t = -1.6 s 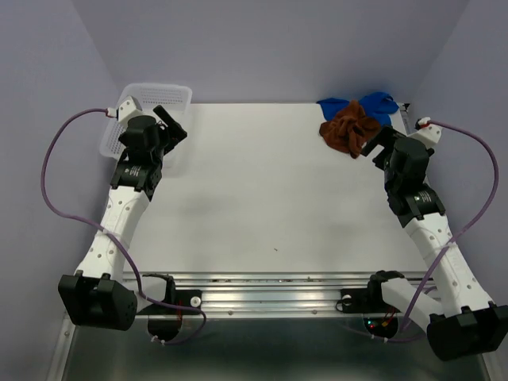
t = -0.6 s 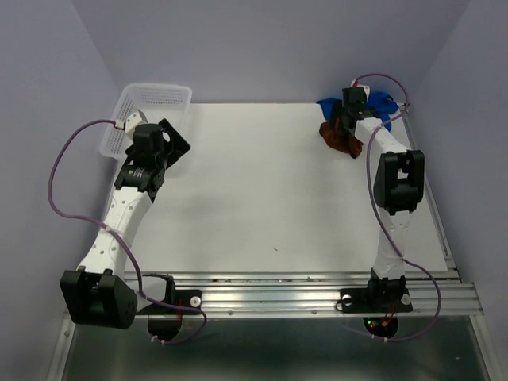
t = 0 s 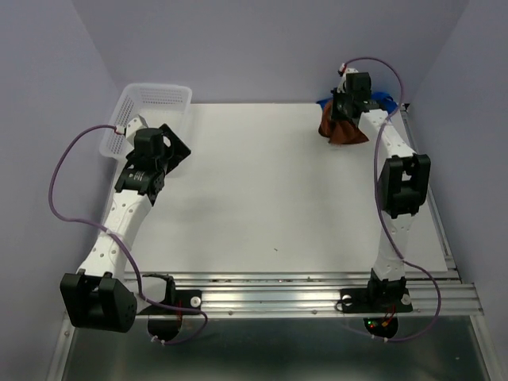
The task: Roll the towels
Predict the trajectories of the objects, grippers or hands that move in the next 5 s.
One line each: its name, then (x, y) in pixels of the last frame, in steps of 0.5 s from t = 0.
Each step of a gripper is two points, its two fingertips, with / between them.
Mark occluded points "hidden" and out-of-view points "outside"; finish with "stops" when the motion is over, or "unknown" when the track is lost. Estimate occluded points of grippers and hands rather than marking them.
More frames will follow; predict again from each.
brown towel: (343, 124) (321, 155) (298, 185) (294, 191) (294, 191) (294, 191) (298, 191) (298, 191) (297, 185) (290, 140) (286, 108)
robot's left gripper: (163, 164)/(184, 147) (162, 162)/(184, 146) (177, 170)/(199, 156) (228, 213)/(251, 208) (255, 213)/(275, 210) (265, 208)/(265, 208) (249, 193)/(249, 193) (249, 193)/(249, 193) (248, 191)/(248, 191) (235, 133)/(235, 133) (225, 70)/(225, 70)
robot's right gripper: (329, 115)/(329, 115) (298, 95)/(298, 95) (341, 171)/(366, 175) (354, 162)/(378, 173) (353, 175)/(377, 188) (367, 183)/(389, 198) (360, 193)/(380, 208) (351, 201)/(362, 210) (356, 200)/(356, 200) (373, 151)/(373, 151) (378, 80)/(378, 80)

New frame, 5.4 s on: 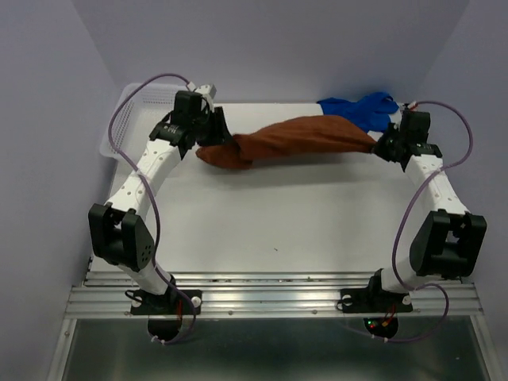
brown towel: (287, 139) (314, 184) (316, 187) (316, 187) (291, 189) stops
robot's left gripper: (218, 137)/(231, 136) (194, 173)/(220, 167) (239, 173)/(262, 168) (238, 174)/(259, 167) (213, 168)/(235, 162) (193, 158)/(215, 151) (200, 164)/(215, 158) (208, 162)/(209, 161) (209, 157)/(209, 157) stops
robot's right gripper: (374, 147)/(374, 147) (381, 158)/(403, 172) (363, 155)/(384, 167) (355, 176)/(375, 189) (333, 189)/(353, 202) (345, 144)/(366, 158) (343, 148)/(365, 160) (343, 150)/(365, 161) (345, 131)/(367, 139) (346, 135)/(363, 139) (349, 143)/(362, 147)

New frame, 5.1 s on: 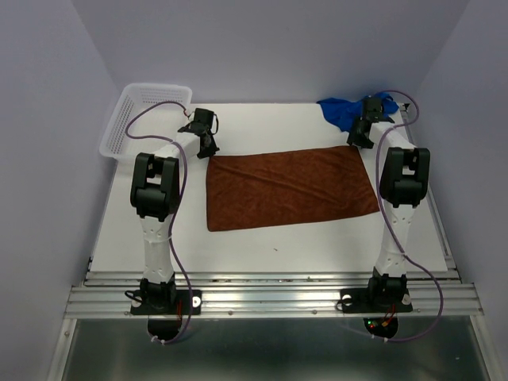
brown towel: (290, 188) (290, 188) (290, 186) (291, 175) (292, 169) (293, 174) (294, 184) stops
robot's left gripper: (210, 155)/(210, 155) (210, 155)/(210, 155) (210, 154)/(210, 154) (211, 139)/(211, 139) (214, 137)/(214, 137) (212, 143)/(212, 143) (210, 166)/(210, 166) (212, 178)/(212, 178) (211, 179)/(211, 179) (210, 179)/(210, 179) (211, 184)/(211, 184)
robot's right gripper: (351, 144)/(361, 147) (349, 145)/(359, 148) (353, 147)/(353, 147) (358, 125)/(358, 125) (366, 129)/(366, 129) (372, 138)/(372, 138) (378, 157)/(378, 157) (381, 164)/(381, 164) (381, 168)/(381, 168) (383, 165)/(383, 165) (379, 176)/(379, 176)

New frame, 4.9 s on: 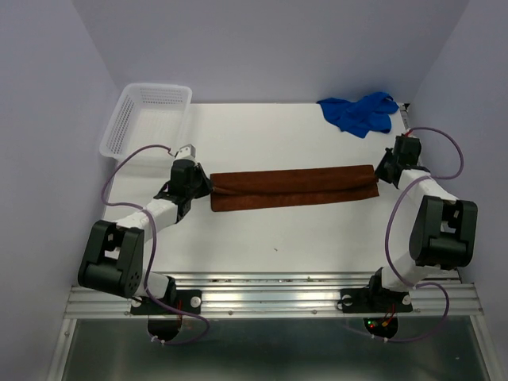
robot's left gripper: (211, 183)/(211, 183) (212, 190)/(212, 190) (204, 202)/(213, 197) (193, 194)/(214, 181) (218, 178)/(238, 168) (218, 182)/(239, 173) (217, 182)/(238, 173) (215, 182)/(236, 173) (215, 182)/(236, 173) (215, 182)/(236, 173) (211, 182)/(232, 172)
robot's right gripper: (380, 173)/(380, 173) (379, 182)/(379, 182) (377, 186)/(391, 195) (342, 166)/(365, 175) (267, 198)/(286, 190) (263, 209)/(281, 199) (270, 221)/(288, 211) (280, 198)/(303, 193) (246, 207)/(262, 195) (239, 231)/(253, 212) (262, 197)/(283, 187)

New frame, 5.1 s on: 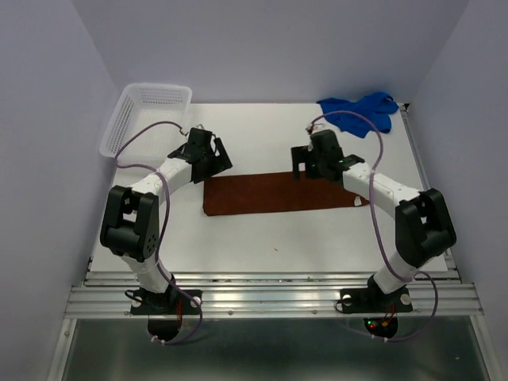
brown towel: (288, 191) (288, 191) (288, 192) (290, 191) (297, 188) (294, 186) (279, 186) (271, 186) (266, 186) stops
robot's left gripper: (207, 177)/(229, 167) (197, 188)/(219, 177) (198, 197)/(212, 189) (209, 193)/(210, 193) (220, 189)/(220, 189) (225, 187)/(226, 187) (225, 187)/(225, 187) (226, 187)/(226, 187) (225, 187)/(225, 187) (224, 186)/(224, 186) (213, 185)/(222, 180)
robot's right gripper: (293, 173)/(317, 170) (359, 167)/(381, 175) (362, 182)/(379, 188) (366, 186)/(368, 187) (375, 175)/(376, 175) (343, 163)/(343, 163) (286, 173)/(286, 173) (258, 172)/(259, 172) (239, 173)/(240, 173) (234, 180)/(234, 180) (224, 183)/(238, 184)

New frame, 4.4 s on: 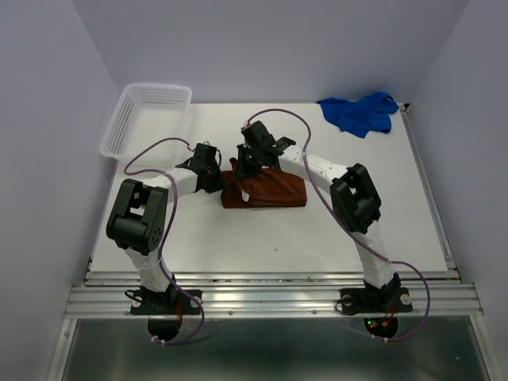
robot's left gripper: (225, 187)/(225, 187) (219, 186)/(224, 183) (202, 185)/(223, 173) (229, 183)/(251, 174) (249, 160)/(270, 155) (269, 150)/(289, 149) (244, 139)/(265, 134) (209, 171)/(231, 162) (206, 175)/(228, 165) (203, 178)/(225, 168) (204, 187)/(226, 177)
robot's right gripper: (235, 178)/(235, 178) (224, 184)/(235, 184) (244, 165)/(265, 167) (272, 167)/(292, 170) (271, 203)/(292, 202) (247, 216)/(264, 204) (266, 217)/(277, 196) (271, 222)/(281, 203) (270, 222)/(278, 205) (273, 216)/(274, 215) (266, 206)/(266, 206)

